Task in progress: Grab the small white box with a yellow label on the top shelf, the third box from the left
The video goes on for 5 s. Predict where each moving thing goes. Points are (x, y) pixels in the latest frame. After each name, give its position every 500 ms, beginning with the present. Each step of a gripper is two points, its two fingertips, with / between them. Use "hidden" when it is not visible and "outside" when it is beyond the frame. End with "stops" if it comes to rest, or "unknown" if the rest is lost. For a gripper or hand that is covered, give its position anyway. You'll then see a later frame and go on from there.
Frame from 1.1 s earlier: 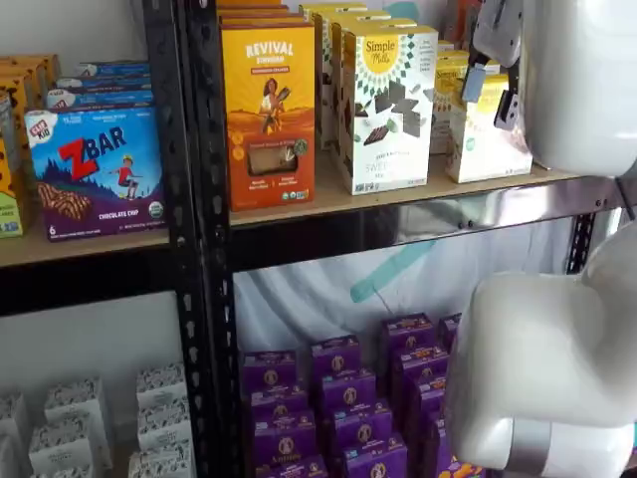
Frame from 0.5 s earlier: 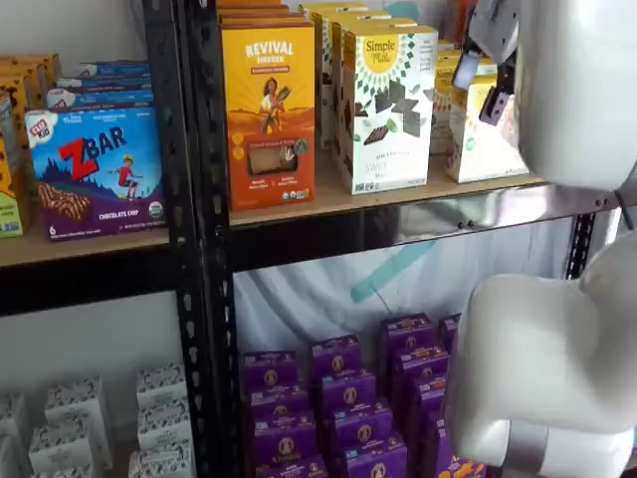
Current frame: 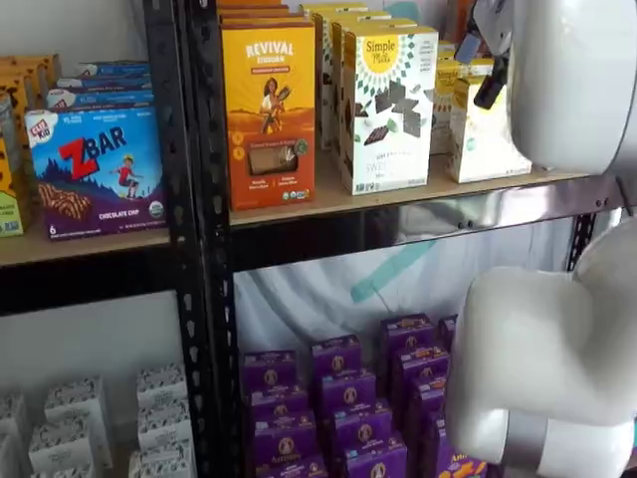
robot gripper: (463, 62)/(482, 107) (465, 70)/(487, 112) (469, 82)/(495, 118) (473, 84)/(499, 121) (474, 83)/(499, 118) (475, 82)/(501, 116) (477, 86)/(500, 118) (478, 93)/(495, 118) (479, 98)/(492, 118) (481, 103)/(489, 117) (487, 104)/(495, 119)

